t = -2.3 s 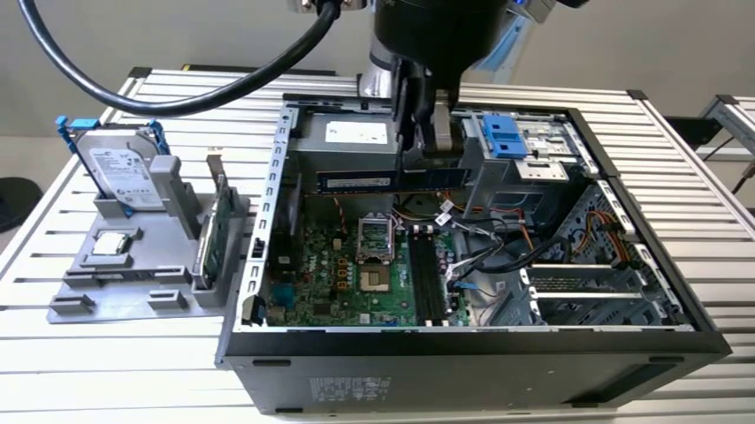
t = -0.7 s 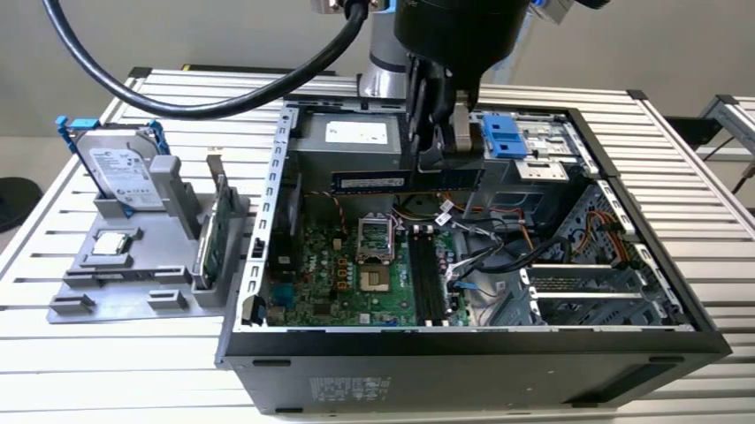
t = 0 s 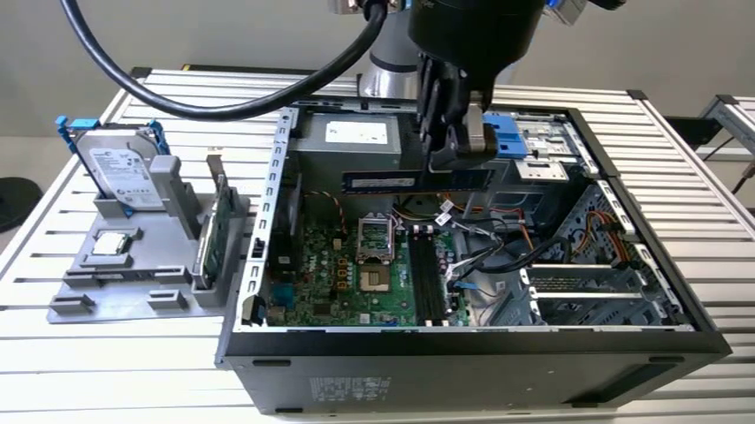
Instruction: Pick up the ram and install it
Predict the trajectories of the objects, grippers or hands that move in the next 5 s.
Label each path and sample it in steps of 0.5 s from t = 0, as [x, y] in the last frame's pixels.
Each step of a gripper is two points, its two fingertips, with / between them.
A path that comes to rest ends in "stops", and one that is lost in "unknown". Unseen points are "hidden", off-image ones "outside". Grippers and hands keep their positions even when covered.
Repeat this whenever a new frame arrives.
RAM stick: [415, 181] [420, 181] [426, 181] [433, 181] [439, 181] [446, 181] [454, 181] [461, 181] [463, 182] stops
gripper: [431, 181]/[431, 181] [435, 181]/[435, 181] [440, 181]/[440, 181] [447, 181]/[447, 181] [454, 181]/[454, 181] [461, 181]/[461, 181] [468, 181]/[468, 181] [474, 181]/[474, 181] [478, 181]/[478, 181] stops

